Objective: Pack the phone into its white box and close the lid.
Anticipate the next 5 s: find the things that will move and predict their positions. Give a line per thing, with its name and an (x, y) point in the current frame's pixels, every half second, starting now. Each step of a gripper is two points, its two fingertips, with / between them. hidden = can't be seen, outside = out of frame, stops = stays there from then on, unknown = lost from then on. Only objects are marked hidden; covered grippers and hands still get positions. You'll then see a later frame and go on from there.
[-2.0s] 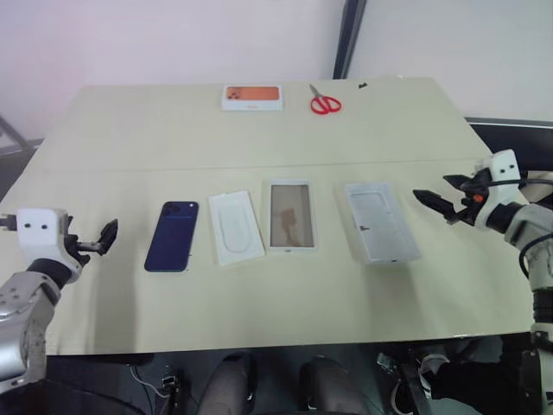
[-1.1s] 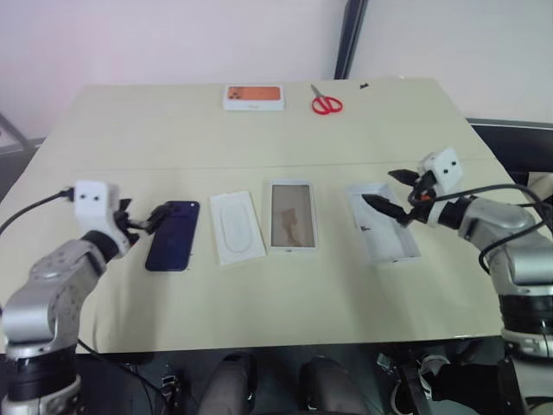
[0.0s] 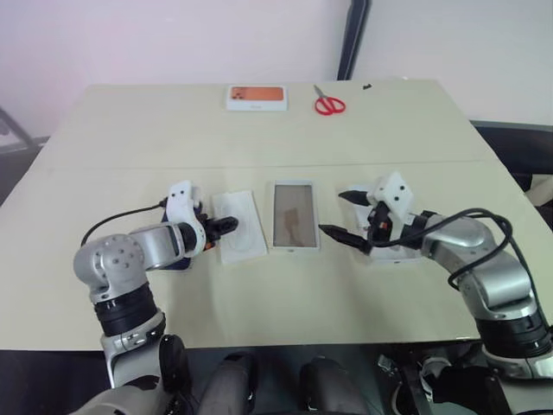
white insert tray: (239, 227) (237, 218) (282, 196) (296, 211) (293, 214) (293, 214) (289, 213) (286, 213) (284, 213) (283, 213) (288, 220)
left gripper: (238, 220)/(226, 228) (223, 214)/(221, 219) (267, 188)/(264, 192) (287, 197)/(283, 201) (237, 188)/(214, 186) (227, 231)/(205, 211) (230, 248)/(210, 224) (230, 243)/(209, 220) (224, 243)/(203, 221) (222, 251)/(201, 227) (222, 260)/(202, 234)
right gripper: (318, 226)/(338, 195) (311, 228)/(330, 195) (311, 228)/(330, 195) (315, 228)/(334, 195) (307, 208)/(312, 199) (288, 200)/(290, 196) (277, 201)/(279, 197) (279, 210)/(281, 206) (285, 234)/(287, 224) (285, 264)/(288, 238) (285, 259)/(286, 253)

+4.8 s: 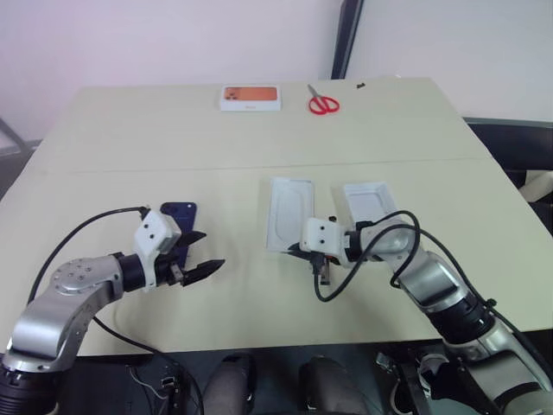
dark blue phone: (172, 236) (172, 236) (172, 236) (172, 236) (176, 236) (183, 235) (185, 233) (188, 231) (186, 230) (188, 229) (191, 228)
white insert tray: (290, 215) (284, 228) (281, 236) stops
white box base with brown interior: (290, 217) (285, 230) (282, 238) stops
left gripper: (226, 260)/(206, 234) (217, 260)/(196, 234) (193, 245)/(167, 227) (162, 226)/(137, 225) (170, 230)/(153, 239) (188, 226)/(169, 237) (189, 220)/(171, 233) (190, 217)/(174, 232) (200, 234)/(187, 240) (194, 229)/(184, 235) (188, 224)/(181, 230)
right gripper: (286, 252)/(288, 247) (283, 270)/(283, 261) (265, 260)/(265, 248) (228, 236)/(229, 223) (205, 246)/(205, 235) (200, 248)/(200, 237) (202, 247)/(203, 237) (205, 246)/(206, 235) (205, 247)/(206, 237) (211, 244)/(212, 234) (218, 241)/(219, 232)

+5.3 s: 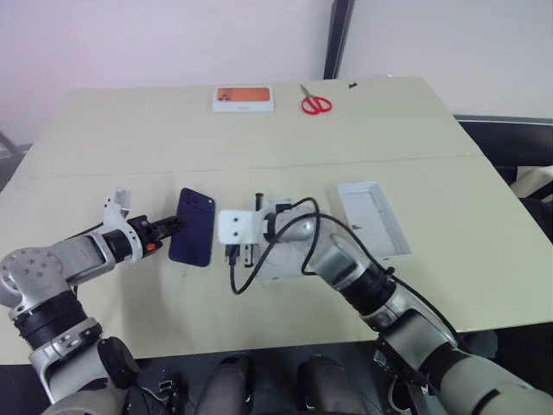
dark blue phone: (193, 227) (230, 226) (267, 225) (276, 228) (280, 233) (280, 233) (284, 234) (303, 239) (328, 249) stops
white insert tray: (281, 236) (281, 236) (281, 236) (281, 236) (281, 236) (281, 236) (285, 236) (304, 240) (329, 250) stops
white box base with brown interior: (282, 238) (282, 238) (282, 238) (282, 238) (282, 238) (282, 238) (285, 237) (304, 242) (329, 251) stops
left gripper: (184, 221)/(180, 227) (220, 220)/(216, 227) (257, 220)/(253, 226) (265, 220)/(259, 226) (262, 220)/(250, 226) (230, 222)/(225, 219) (252, 238)/(250, 233) (279, 248)/(276, 244) (304, 258)/(302, 254) (306, 257)/(303, 253) (296, 253)/(294, 249)
right gripper: (222, 239)/(223, 230) (267, 219)/(268, 214) (301, 210)/(303, 207) (302, 212)/(304, 208) (305, 212)/(307, 208) (312, 215)/(314, 211) (312, 229)/(314, 225) (328, 242)/(329, 237) (353, 249)/(353, 244) (355, 254)/(356, 249) (354, 251)/(357, 248)

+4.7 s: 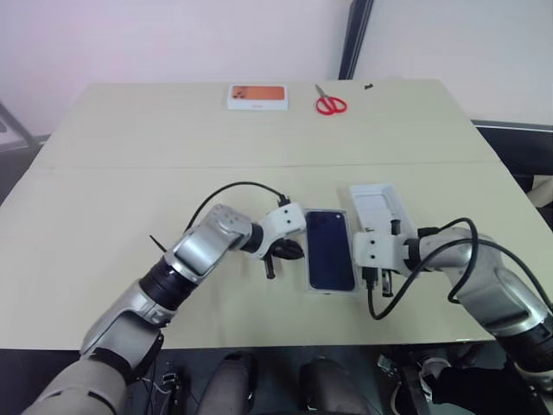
white box lid with blue phone picture: (381, 223) (382, 223) (383, 223) (375, 220) (317, 213) (283, 226) (280, 237) (303, 243) (321, 247) stops
left gripper: (304, 255)/(302, 251) (291, 252)/(289, 247) (277, 250)/(276, 244) (267, 244)/(266, 238) (249, 222)/(248, 217) (247, 220)/(246, 214) (264, 229)/(263, 224) (294, 235)/(293, 229) (291, 236)/(290, 231) (286, 244)/(285, 239) (295, 252)/(294, 247)
right gripper: (354, 257)/(355, 252) (354, 248)/(358, 245) (354, 239)/(360, 239) (348, 229)/(353, 231) (302, 220)/(307, 222) (272, 223)/(278, 229) (285, 209)/(292, 218) (330, 199)/(336, 207) (355, 209)/(359, 209) (353, 224)/(356, 220) (347, 238)/(349, 234)

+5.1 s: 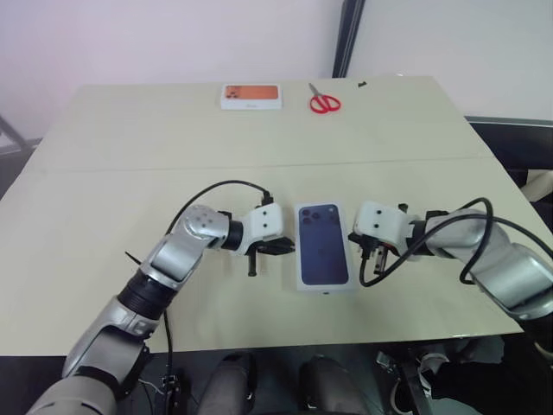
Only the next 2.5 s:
left gripper: (296, 250)/(295, 245) (303, 246)/(302, 240) (301, 252)/(299, 246) (306, 218)/(305, 212) (310, 220)/(308, 215) (273, 181)/(270, 176)
right gripper: (348, 238)/(350, 234) (354, 241)/(356, 238) (353, 247)/(355, 244) (366, 246)/(368, 242) (352, 268)/(354, 264) (359, 202)/(361, 199)

